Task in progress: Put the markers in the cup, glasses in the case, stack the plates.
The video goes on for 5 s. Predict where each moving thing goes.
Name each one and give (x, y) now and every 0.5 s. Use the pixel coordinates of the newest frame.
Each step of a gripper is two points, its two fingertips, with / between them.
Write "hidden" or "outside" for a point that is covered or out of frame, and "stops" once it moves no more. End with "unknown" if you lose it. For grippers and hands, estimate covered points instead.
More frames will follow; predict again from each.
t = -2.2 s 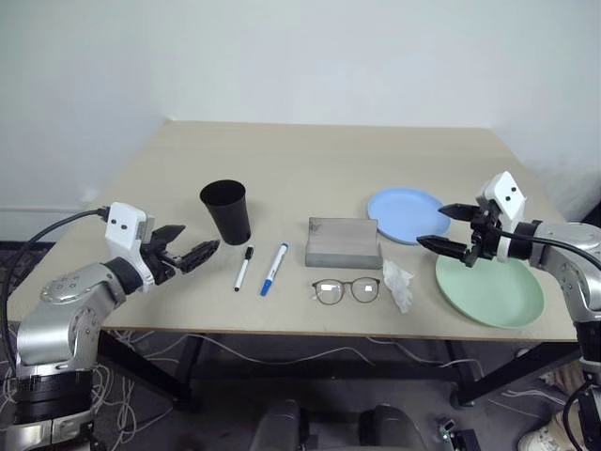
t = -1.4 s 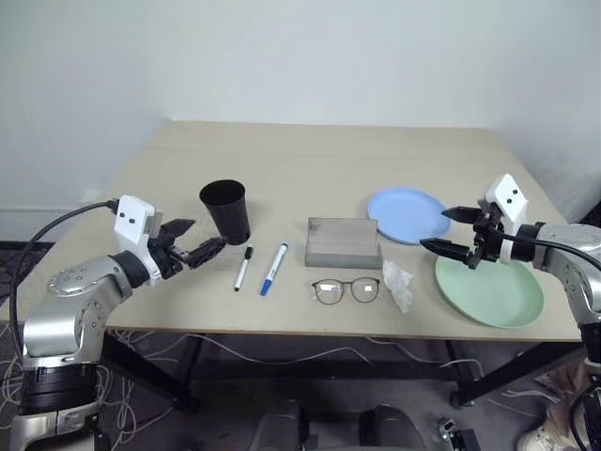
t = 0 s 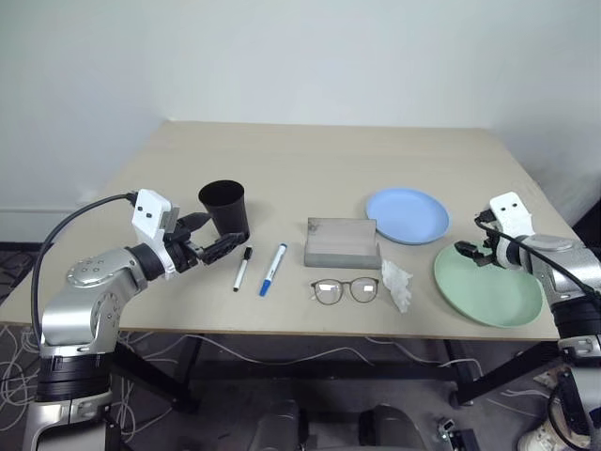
green plate: (488, 285) (488, 285) (488, 285) (488, 285) (488, 284) (482, 284) (468, 274) (443, 248) (419, 210) (421, 200) (415, 205)
right gripper: (477, 218)/(454, 245) (525, 214)/(496, 246) (547, 232)/(515, 256) (549, 262)/(516, 271) (538, 281)/(512, 283) (519, 291)/(516, 288) (508, 266)/(504, 263) (485, 236)/(482, 233) (462, 210)/(459, 207) (463, 207)/(460, 203) (450, 206)/(446, 202)

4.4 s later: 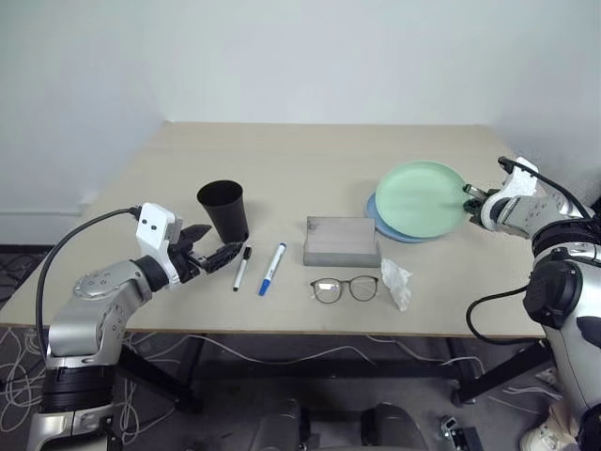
green plate: (423, 199) (416, 204) (409, 209) stops
crumpled white tissue: (396, 284) (396, 284) (396, 284) (396, 284) (396, 284) (396, 284) (396, 283) (397, 268) (411, 210) (399, 207) (393, 212)
left gripper: (212, 226)/(243, 244) (211, 226)/(242, 244) (210, 226)/(241, 244) (209, 224)/(241, 242) (208, 223)/(241, 241) (208, 223)/(241, 241) (208, 223)/(241, 241) (208, 223)/(241, 240) (209, 222)/(241, 240) (212, 222)/(243, 240) (236, 225)/(263, 247)
right gripper: (466, 207)/(463, 203) (452, 206)/(449, 202) (439, 205)/(435, 201) (424, 218)/(418, 218) (409, 249)/(403, 258) (394, 264)/(387, 273) (392, 273)/(387, 279) (395, 257)/(390, 261) (412, 195)/(409, 199) (404, 187)/(401, 199) (401, 173)/(384, 200)

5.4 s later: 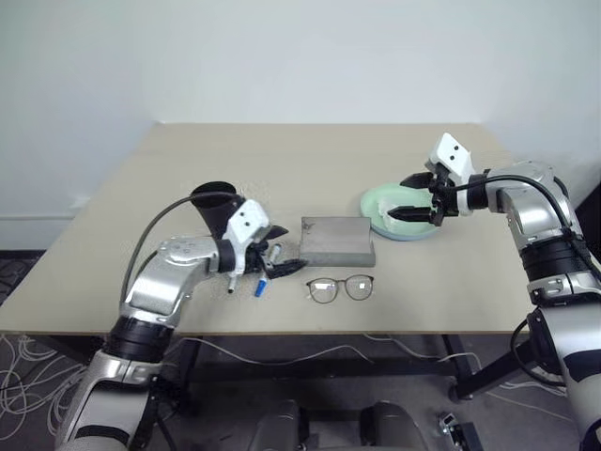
left gripper: (288, 231)/(308, 262) (331, 244)/(341, 280) (337, 261)/(346, 291) (339, 267)/(347, 294) (343, 273)/(347, 289) (345, 273)/(348, 279) (343, 263)/(346, 272) (343, 271)/(345, 279) (346, 276)/(348, 281) (346, 277)/(348, 282) (344, 269)/(346, 273)
right gripper: (399, 183)/(387, 213) (396, 194)/(383, 224) (394, 198)/(382, 227) stops

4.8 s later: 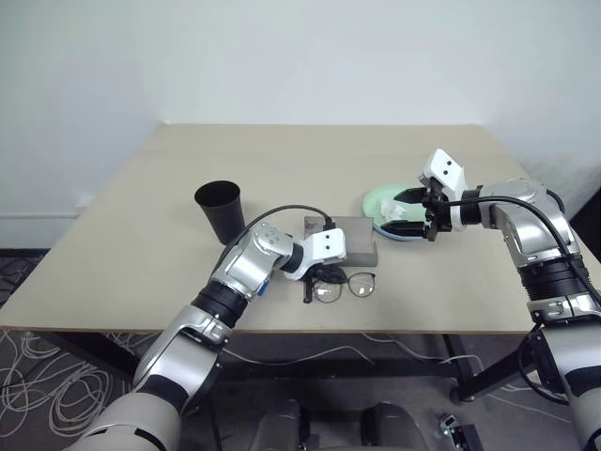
eyeglasses: (344, 287) (341, 268) (339, 249) (336, 234) (335, 248) (334, 261) (333, 270) stops
gray glasses case: (341, 242) (341, 242) (341, 242) (341, 242) (339, 249) (338, 256) (338, 263) (338, 264) (338, 264) (338, 268) (339, 273)
left gripper: (346, 276)/(347, 281) (343, 257)/(344, 262) (340, 239)/(341, 243) (335, 224)/(337, 228) (334, 238)/(336, 243) (333, 253)/(335, 258) (332, 262)/(335, 268) (347, 215)/(353, 237) (323, 217)/(328, 225) (320, 237)/(323, 242) (322, 256)/(324, 260)
right gripper: (393, 197)/(379, 226) (392, 197)/(379, 226) (392, 197)/(379, 226) (391, 197)/(378, 226) (390, 198)/(377, 227) (389, 199)/(376, 228) (390, 208)/(379, 238) stops

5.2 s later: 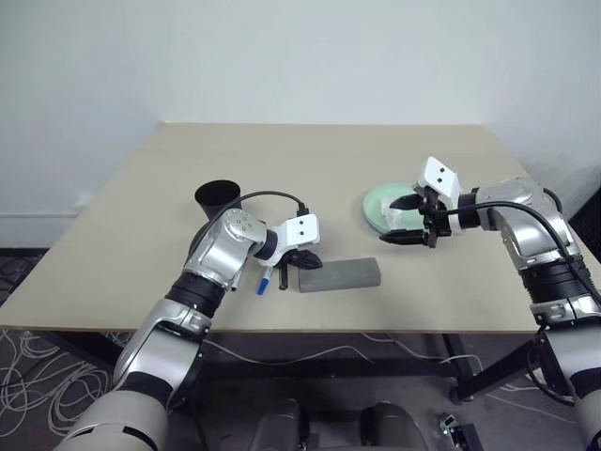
left gripper: (320, 261)/(323, 266) (312, 232)/(318, 237) (269, 224)/(295, 227) (255, 220)/(297, 225) (255, 241)/(290, 246) (259, 250)/(286, 253) (267, 253)/(281, 254) (271, 252)/(280, 254) (285, 225)/(292, 227) (278, 225)/(297, 232) (248, 231)/(284, 241)
right gripper: (389, 207)/(378, 238) (386, 207)/(377, 238) (382, 208)/(373, 239) (380, 209)/(372, 240) stops

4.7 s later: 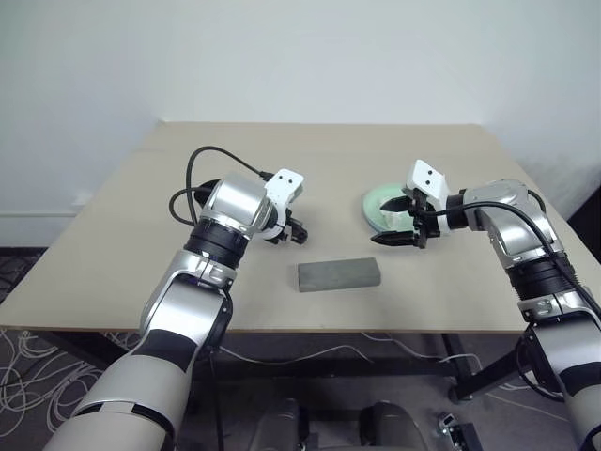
blue-capped marker: hidden hidden (224, 270) (222, 274) (222, 275) (222, 276) (227, 277) (237, 277) (243, 278) (249, 276) (264, 268)
left gripper: (263, 226)/(299, 239) (238, 234)/(274, 242) (217, 242)/(253, 247) (216, 254)/(251, 259) (215, 257)/(250, 263) (214, 259)/(250, 264) (216, 261)/(250, 266) (223, 264)/(251, 269) (236, 267)/(252, 270) (246, 267)/(256, 269) (261, 261)/(270, 263)

